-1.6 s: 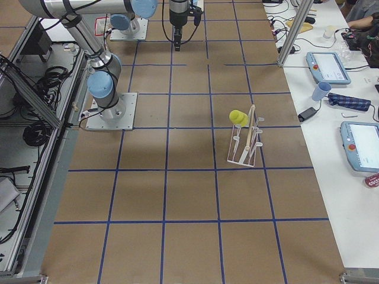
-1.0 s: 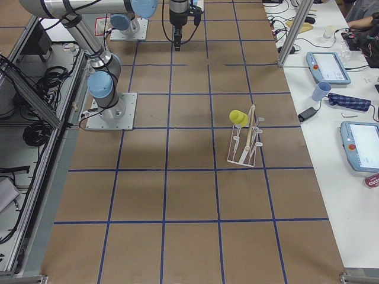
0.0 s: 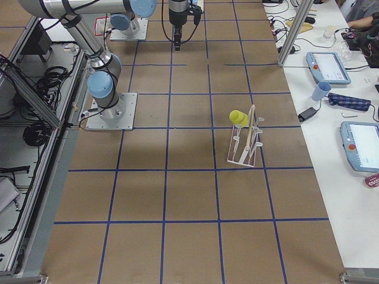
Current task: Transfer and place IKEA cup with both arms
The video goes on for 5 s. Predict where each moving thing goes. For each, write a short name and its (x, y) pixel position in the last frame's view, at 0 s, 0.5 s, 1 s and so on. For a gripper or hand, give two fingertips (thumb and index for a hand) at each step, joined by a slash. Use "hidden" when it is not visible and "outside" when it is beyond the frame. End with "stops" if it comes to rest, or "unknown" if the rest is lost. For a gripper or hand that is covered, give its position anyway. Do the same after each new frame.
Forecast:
robot's right gripper: (179, 37)/(178, 50) (179, 37)/(177, 50) (178, 38)/(177, 50) (179, 39)/(178, 52) (184, 46)/(186, 59) (199, 64)/(205, 76) (210, 80)/(220, 92) (221, 94)/(232, 105) (226, 102)/(239, 111) (229, 108)/(242, 116) (228, 111)/(241, 120)

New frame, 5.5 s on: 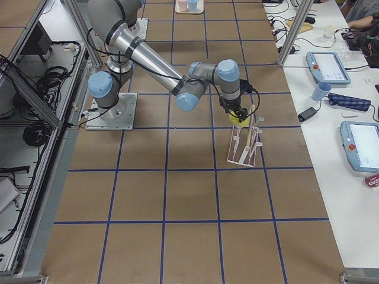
yellow cup: (239, 118) (238, 117) (238, 116) (237, 114) (237, 112) (234, 109) (229, 104) (215, 71) (207, 41) (199, 13) (195, 3)
robot's right gripper: (228, 113)/(241, 121) (229, 113)/(241, 121) (231, 114)/(240, 121) (234, 113)/(243, 119) (231, 109)/(240, 115) (225, 106)/(235, 112) (221, 99)/(231, 106) (207, 65)/(217, 71) (191, 26)/(200, 35) (190, 8)/(198, 18) (188, 7)/(196, 17)

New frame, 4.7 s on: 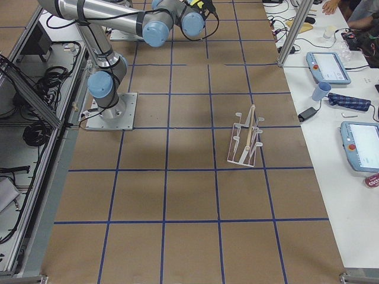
human hand: (323, 8)/(323, 12) (323, 8)/(323, 12) (323, 8)/(323, 12) (323, 8)/(323, 12) (323, 8)/(323, 12) (323, 8)/(323, 12) (322, 8)/(322, 13) (320, 7)/(318, 13) (317, 7)/(315, 13) stops
robot's left gripper: outside outside (200, 5)/outside (196, 5)/outside (194, 3)/outside (193, 3)/outside (194, 3)/outside (194, 0)/outside outside (195, 2)/(195, 2) (202, 3)/(202, 3)
robot's right gripper: (189, 7)/(197, 17) (188, 7)/(195, 17) (188, 6)/(195, 17) (188, 5)/(194, 16) (189, 7)/(195, 17) (188, 6)/(194, 17) (188, 5)/(194, 16) (188, 2)/(195, 18) (189, 2)/(196, 19) (194, 5)/(198, 23) (193, 17)/(194, 37)

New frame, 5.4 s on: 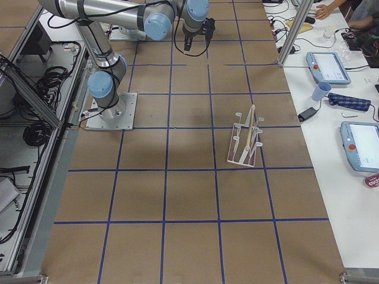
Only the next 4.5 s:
robot's right gripper: (189, 28)/(187, 46) (183, 37)/(181, 51) (182, 40)/(180, 52) (184, 44)/(182, 55) (186, 42)/(184, 53) (186, 41)/(183, 52) stops

